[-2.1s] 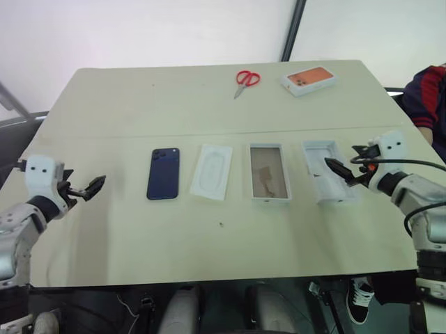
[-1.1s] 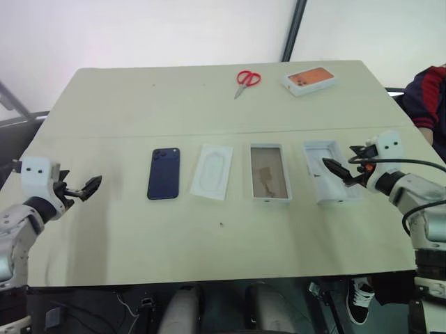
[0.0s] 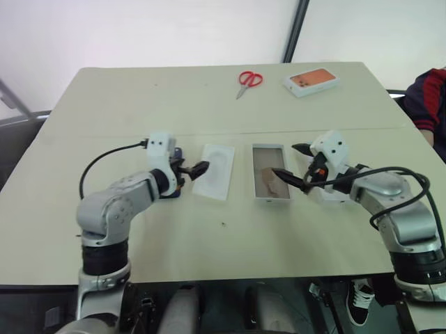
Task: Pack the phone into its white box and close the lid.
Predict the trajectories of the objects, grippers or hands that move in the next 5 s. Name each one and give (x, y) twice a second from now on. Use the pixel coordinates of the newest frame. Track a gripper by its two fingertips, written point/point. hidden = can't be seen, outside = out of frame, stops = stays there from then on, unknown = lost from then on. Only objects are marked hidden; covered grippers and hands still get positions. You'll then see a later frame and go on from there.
white insert tray: (212, 172) (214, 172) (217, 172) (217, 161) (231, 151) (248, 156) (266, 164) (275, 174) (271, 173) stops
left gripper: (209, 162)/(185, 159) (214, 167)/(199, 167) (214, 175)/(209, 178) (206, 163)/(209, 171) (220, 151)/(220, 157) (237, 156)/(239, 160) (255, 162)/(255, 165) (263, 167)/(255, 167) (230, 168)/(208, 161) (215, 195)/(197, 174) (213, 207)/(198, 183)
right gripper: (272, 169)/(291, 145) (269, 170)/(289, 146) (267, 171)/(287, 147) (269, 173)/(289, 148) (283, 175)/(303, 151) (295, 180)/(314, 156) (295, 181)/(314, 157) (292, 179)/(309, 158) (280, 164)/(284, 158) (268, 160)/(271, 157) (263, 157)/(265, 155)

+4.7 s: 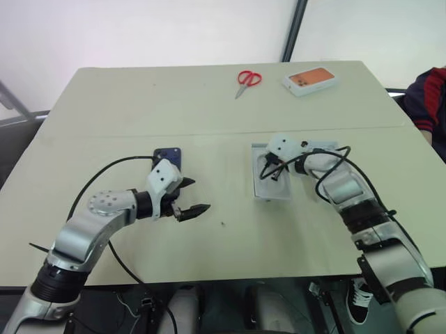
white insert tray: (271, 173) (268, 170) (269, 170) (270, 170) (270, 170) (272, 171) (265, 189) (262, 197) stops
white box base: (270, 173) (269, 172) (270, 172) (270, 172) (270, 172) (272, 173) (265, 192) (262, 200) stops
left gripper: (210, 205)/(196, 181) (214, 208)/(199, 184) (214, 210)/(199, 186) (213, 212)/(199, 189) (212, 214)/(197, 191) (211, 215)/(196, 192) (209, 214)/(194, 191) (208, 214)/(193, 191) (206, 211)/(190, 188) (207, 212)/(191, 189) (194, 188)/(171, 173)
right gripper: (265, 157)/(267, 155) (261, 157)/(263, 155) (266, 164)/(268, 162) (270, 171)/(272, 168) (275, 193)/(278, 179) (275, 206)/(277, 195) (275, 224)/(276, 221) (274, 249)/(268, 215) (252, 182)/(254, 179) (255, 187)/(257, 184) (238, 170)/(243, 157)

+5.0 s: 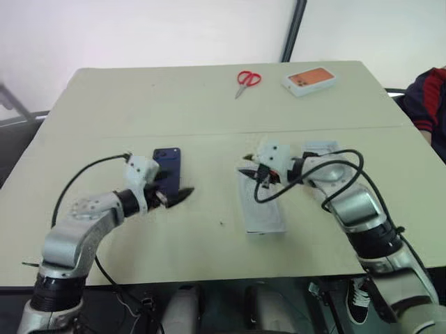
dark blue phone: (164, 174) (164, 174) (164, 174) (165, 171) (166, 168) (166, 166) (196, 171) (230, 180) (244, 193) (249, 200) (250, 204)
left gripper: (194, 188)/(171, 173) (151, 170)/(145, 174) (160, 170)/(155, 177) (163, 171)/(158, 177) (166, 172)/(162, 178) (168, 173)/(164, 179) (198, 179)/(195, 185) (231, 187)/(227, 193) (245, 198)/(241, 203) (254, 208)/(250, 212) (259, 215)/(255, 217)
right gripper: (238, 170)/(243, 157) (189, 180)/(191, 178) (178, 188)/(179, 185) (178, 188)/(180, 186) (179, 189)/(180, 186) (181, 189)/(183, 186) (220, 175)/(222, 173) (258, 168)/(260, 165) (273, 169)/(275, 166) (278, 169)/(280, 166) (277, 168)/(279, 165)

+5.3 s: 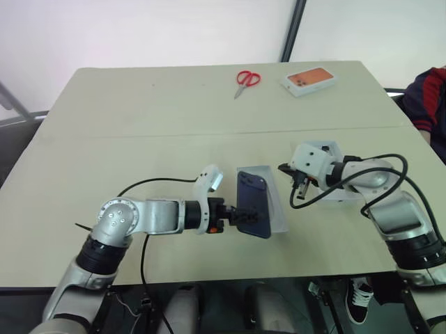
dark blue phone: (253, 205) (252, 206) (251, 206) (252, 206) (259, 206) (262, 206) (266, 207) (263, 205) (260, 204) stops
left gripper: (260, 216)/(256, 219) (230, 216)/(217, 205) (205, 215)/(189, 196) (194, 246)/(186, 213) (199, 241)/(190, 207) (206, 245)/(198, 209) (213, 248)/(206, 212) stops
right gripper: (277, 168)/(279, 165) (271, 178)/(273, 175) (251, 192)/(253, 188) (221, 203)/(221, 200) (232, 205)/(233, 202) (267, 195)/(268, 192) (301, 185)/(302, 182) (283, 180)/(284, 177) (274, 179)/(275, 176) (267, 210)/(268, 207) (261, 239)/(262, 235)

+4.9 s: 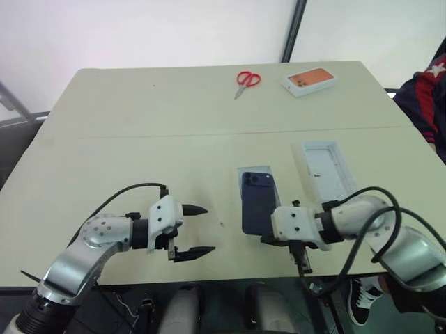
dark blue phone: (260, 204) (261, 196) (261, 194) (261, 193) (261, 193) (261, 193) (263, 193) (271, 193) (282, 193) stops
white insert tray: (261, 199) (261, 196) (262, 194) (262, 193) (262, 193) (262, 193) (263, 193) (271, 193) (283, 193) stops
white box base: (261, 200) (261, 198) (262, 195) (262, 195) (262, 195) (262, 195) (263, 195) (271, 195) (283, 194) stops
left gripper: (215, 248)/(208, 212) (218, 247)/(210, 211) (218, 227)/(207, 195) (216, 214)/(204, 185) (219, 204)/(210, 184) (219, 195)/(216, 189) (233, 196)/(231, 194) (252, 200)/(250, 197) (260, 195)/(258, 192) (241, 180)/(239, 177) (227, 193)/(226, 191)
right gripper: (260, 241)/(261, 237) (263, 231)/(265, 228) (272, 201)/(273, 198) (294, 184)/(296, 182) (300, 174)/(303, 171) (298, 173)/(301, 171) (286, 191)/(288, 188) (291, 193)/(293, 190) (303, 190)/(305, 188) (304, 181)/(307, 178) (304, 171)/(307, 169)

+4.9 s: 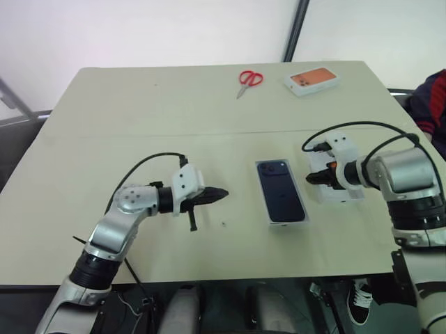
white box lid: (334, 172) (311, 135) (237, 177) (256, 180) (270, 185) (265, 185) (263, 185) (276, 187) (283, 188) stops
left gripper: (229, 193)/(227, 191) (223, 191)/(222, 189) (206, 173)/(204, 170) (235, 169)/(233, 166) (265, 174)/(263, 172) (242, 168)/(240, 166) (242, 189)/(240, 186) (255, 192)/(253, 190) (262, 197)/(260, 195) (263, 200)/(261, 197) (265, 201)/(263, 199)
right gripper: (306, 179)/(309, 177) (297, 141)/(300, 139) (232, 182)/(235, 180) (251, 165)/(254, 164) (287, 155)/(289, 153) (303, 166)/(305, 164) (287, 177)/(289, 175) (296, 181)/(298, 178) (302, 184)/(304, 181) (304, 184)/(306, 181) (306, 189)/(308, 186)

